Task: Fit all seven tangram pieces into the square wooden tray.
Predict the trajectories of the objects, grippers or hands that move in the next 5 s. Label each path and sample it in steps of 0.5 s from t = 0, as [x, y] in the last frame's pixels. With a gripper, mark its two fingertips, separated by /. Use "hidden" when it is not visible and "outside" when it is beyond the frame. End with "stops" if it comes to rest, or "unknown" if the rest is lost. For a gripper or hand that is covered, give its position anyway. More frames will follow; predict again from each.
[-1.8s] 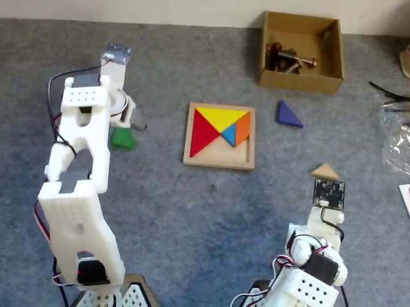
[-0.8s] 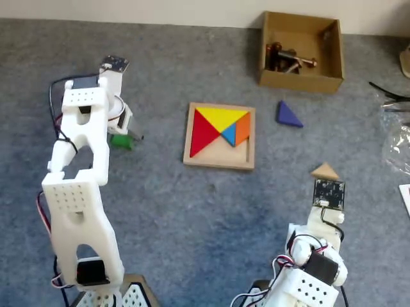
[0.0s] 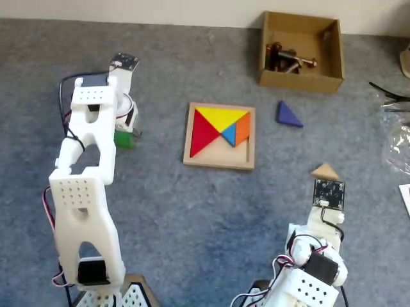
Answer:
green square tangram piece: [122, 139] [120, 141] [120, 142] [120, 142] [119, 140] [124, 141] [131, 143] stops
left gripper: [112, 130]/[140, 135] [110, 133]/[137, 138] [110, 134]/[140, 140] [109, 137]/[138, 144] [105, 141]/[124, 149] [105, 143]/[124, 151] [110, 140]/[127, 147] [118, 133]/[134, 140] [124, 137]/[144, 144] [123, 141]/[152, 149] [122, 136]/[153, 144]

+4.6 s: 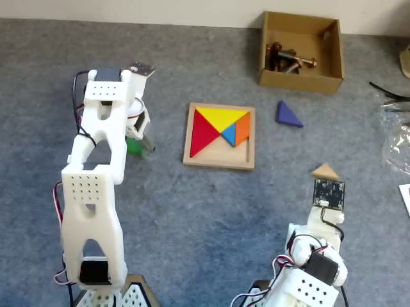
green square tangram piece: [133, 143] [133, 143] [134, 143] [132, 143] [131, 142] [138, 141] [146, 141] [154, 140] [176, 137] [198, 142] [209, 143]
left gripper: [122, 141]/[154, 150] [122, 135]/[153, 143] [123, 136]/[152, 144] [121, 139]/[150, 148] [121, 138]/[147, 145] [129, 137]/[155, 145] [136, 136]/[162, 145] [144, 136]/[169, 145] [166, 133]/[190, 145] [189, 136]/[210, 152] [200, 137]/[221, 152]

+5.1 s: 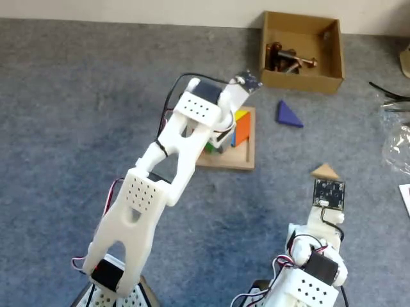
green square tangram piece: [209, 143] [215, 141] [215, 145] [214, 148] [216, 145] [217, 146] [219, 148] stops
left gripper: [201, 137]/[221, 152] [207, 135]/[227, 150] [207, 139]/[226, 154] [206, 142]/[224, 158] [208, 138]/[227, 154] [209, 139]/[229, 157] [209, 138]/[231, 155] [210, 127]/[229, 141] [207, 118]/[224, 130] [200, 113]/[215, 125] [180, 122]/[195, 131]

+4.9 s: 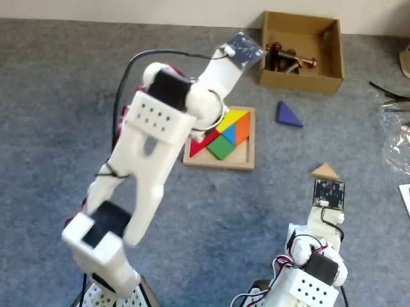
left gripper: [186, 118]/[201, 129] [146, 142]/[160, 150] [106, 167]/[119, 171] [83, 186]/[95, 189] [74, 182]/[86, 184] [69, 171]/[79, 172] [76, 169]/[84, 169] [89, 176]/[96, 177] [105, 189]/[112, 191] [111, 196]/[118, 198] [113, 200]/[120, 202]

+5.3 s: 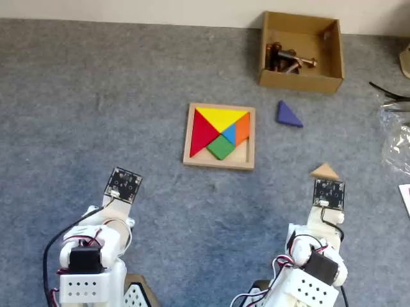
right gripper: [322, 220]/[315, 219] [322, 220]/[315, 219] [322, 220]/[315, 219] [338, 224]/[331, 222] [353, 229]/[347, 226] [350, 226]/[344, 224] [343, 222]/[336, 221] [340, 216]/[332, 214] [343, 205]/[335, 204] [346, 193]/[338, 193] [344, 175]/[336, 174]

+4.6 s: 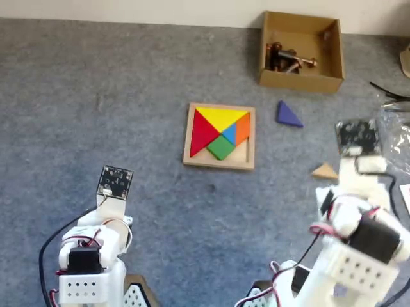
right gripper: [347, 191]/[339, 191] [343, 171]/[335, 170] [335, 152]/[327, 152] [320, 148]/[312, 149] [343, 159]/[334, 163] [345, 163]/[332, 175] [339, 159]/[331, 179] [331, 157]/[328, 179] [332, 158]/[333, 181] [332, 161]/[334, 182] [332, 163]/[335, 183]

